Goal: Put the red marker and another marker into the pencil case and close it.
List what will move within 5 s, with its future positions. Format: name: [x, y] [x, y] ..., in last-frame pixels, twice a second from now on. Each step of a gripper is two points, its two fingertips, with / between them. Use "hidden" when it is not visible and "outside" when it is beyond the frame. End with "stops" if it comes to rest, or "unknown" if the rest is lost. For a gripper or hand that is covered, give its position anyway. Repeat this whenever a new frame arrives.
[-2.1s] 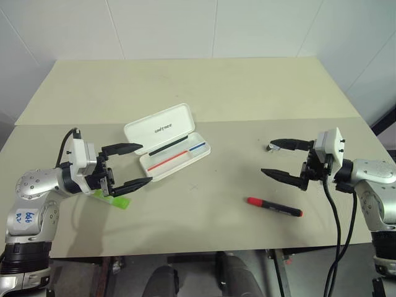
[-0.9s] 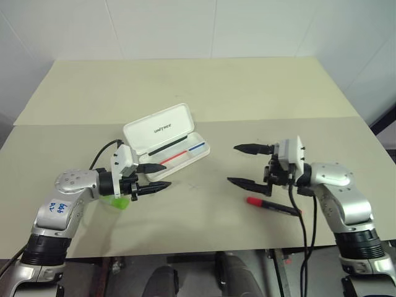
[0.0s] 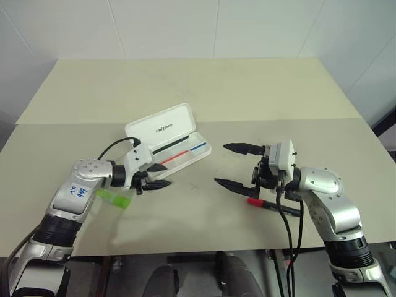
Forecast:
white pencil case: [167, 142] [170, 143] [186, 150] [205, 164] [209, 169] [208, 167] [209, 167] [210, 167] [206, 167] [202, 167] [202, 167]
red-capped black marker: [275, 207] [276, 207] [278, 209] [279, 209] [278, 208] [277, 207] [278, 208] [279, 209] [275, 206] [273, 201] [281, 189]
small black and grey eraser: hidden hidden hidden hidden hidden hidden hidden [279, 149] [275, 148] [271, 147] [271, 147]
left gripper: [168, 169]/[172, 183] [165, 172]/[169, 184] [171, 180]/[174, 185] [183, 193]/[184, 198] [186, 196]/[185, 207] [188, 190]/[185, 216] [181, 178]/[180, 207] [170, 166]/[170, 198] [162, 176]/[158, 210] [160, 173]/[156, 207] [157, 171]/[154, 205]
right gripper: [223, 145]/[214, 179] [222, 142]/[214, 176] [224, 143]/[218, 178] [229, 147]/[224, 183] [232, 148]/[226, 183] [232, 147]/[226, 183] [245, 153]/[238, 186] [269, 168]/[261, 197] [289, 196]/[281, 217] [279, 192]/[274, 206] [284, 186]/[281, 194]

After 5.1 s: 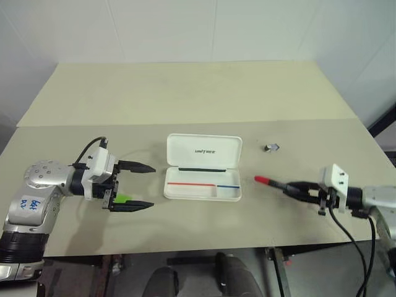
red-capped black marker: [282, 186] [248, 174] [207, 170] [207, 174] [208, 175] [209, 175] [209, 175] [209, 175] stops
green highlighter: [110, 198] [109, 199] [108, 199] [108, 199] [108, 198] [110, 197] [110, 196] [111, 196] [109, 193] [102, 189] [95, 184]
left gripper: [156, 171]/[154, 204] [151, 172]/[151, 205] [145, 175]/[147, 207] [147, 172]/[150, 204] [137, 162]/[150, 186] [97, 158]/[127, 158] [75, 179]/[102, 164] [84, 195]/[104, 178] [90, 199]/[104, 183] [88, 190]/[98, 177] [85, 182]/[93, 171]
right gripper: [285, 184]/[283, 191] [252, 171]/[250, 179] [212, 166]/[212, 174] [209, 166]/[210, 182] [211, 162]/[213, 192] [217, 160]/[220, 193] [223, 150]/[230, 182] [224, 147]/[235, 179] [218, 149]/[232, 182] [217, 149]/[230, 182] [215, 149]/[229, 182]

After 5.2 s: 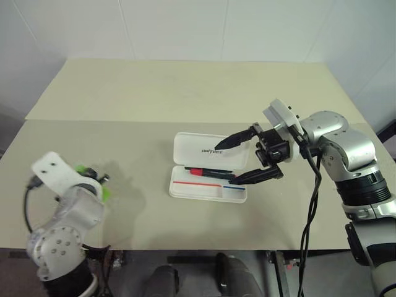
green highlighter: [92, 183] [118, 174] [159, 177] [194, 180] [192, 189] [191, 189] [197, 190] [197, 190] [196, 189] stops
left gripper: [84, 178]/[90, 169] [114, 167]/[119, 166] [163, 168]/[165, 176] [204, 170]/[204, 183] [203, 181]/[202, 194] [202, 184]/[200, 197] [207, 184]/[205, 196] [208, 179]/[204, 200] [209, 171]/[205, 202] [193, 137]/[189, 172] [184, 135]/[180, 171]
right gripper: [214, 148]/[228, 182] [230, 151]/[238, 183] [250, 154]/[251, 185] [264, 157]/[259, 187] [263, 157]/[256, 189] [262, 157]/[254, 189] [262, 156]/[254, 187] [259, 156]/[251, 187] [256, 153]/[248, 185] [272, 142]/[264, 169] [271, 138]/[267, 162]

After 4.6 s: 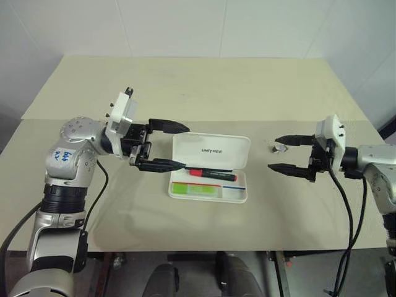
white pencil case: [210, 167] [206, 167] [205, 167] [204, 167] [204, 167] [203, 167] [202, 167] [200, 166] [203, 166] stops
red-capped black marker: [213, 174] [210, 175] [209, 175] [209, 174] [209, 174] [207, 174] [206, 174] [204, 174] [207, 174] stops
green highlighter: [196, 189] [192, 189] [191, 189] [191, 189] [191, 189] [189, 190] [188, 190] [187, 190] [189, 189] stops
small black and grey eraser: [280, 149] [276, 147] [274, 146] [274, 146] [273, 146] [269, 148] [264, 149] [256, 143] [245, 160] [235, 178] [228, 188]
left gripper: [190, 130]/[186, 166] [184, 135]/[180, 171] [180, 136]/[179, 174] [179, 137]/[179, 176] [178, 139]/[178, 178] [177, 138]/[178, 178] [178, 140]/[179, 179] [178, 141]/[178, 179] [183, 156]/[180, 193] [188, 171]/[183, 207] [191, 175]/[186, 211]
right gripper: [275, 140]/[267, 166] [271, 137]/[267, 161] [269, 134]/[266, 157] [269, 136]/[266, 158] [270, 136]/[268, 156] [266, 141]/[264, 156] [260, 146]/[259, 156] [250, 141]/[251, 147] [240, 158]/[240, 164] [230, 175]/[230, 182] [224, 185]/[224, 193]

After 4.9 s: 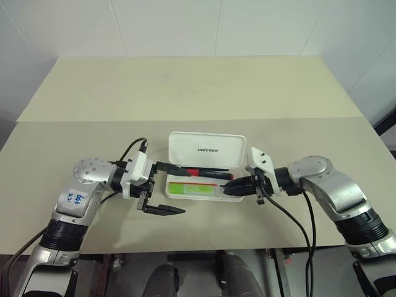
white pencil case: [206, 166] [206, 166] [206, 166] [207, 166] [205, 166] [206, 167] [208, 167] [210, 167] [210, 173] [209, 178] [209, 183]
left gripper: [191, 175]/[186, 211] [192, 173]/[187, 209] [190, 169]/[187, 205] [179, 164]/[179, 191] [167, 165]/[167, 172] [169, 155]/[169, 158] [174, 143]/[175, 145] [179, 130]/[180, 132] [187, 145]/[187, 148] [194, 162]/[193, 165] [200, 179]/[199, 182]
right gripper: [223, 186]/[223, 192] [226, 181]/[227, 194] [224, 169]/[225, 192] [237, 157]/[235, 187] [259, 149]/[254, 180] [262, 147]/[255, 178] [260, 146]/[253, 177] [258, 145]/[250, 176] [257, 146]/[248, 177] [256, 146]/[246, 178] [255, 147]/[244, 179]

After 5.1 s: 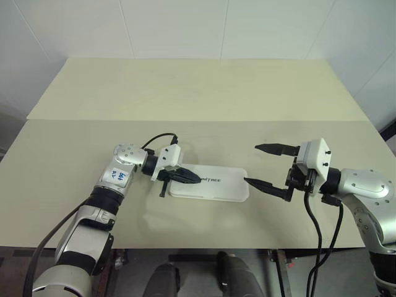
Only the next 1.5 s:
left gripper: [201, 179]/[200, 181] [184, 162]/[187, 174] [168, 145]/[175, 167] [158, 135]/[168, 163]
right gripper: [255, 147]/[244, 179] [260, 147]/[248, 178] [264, 148]/[253, 177] [271, 148]/[259, 178]

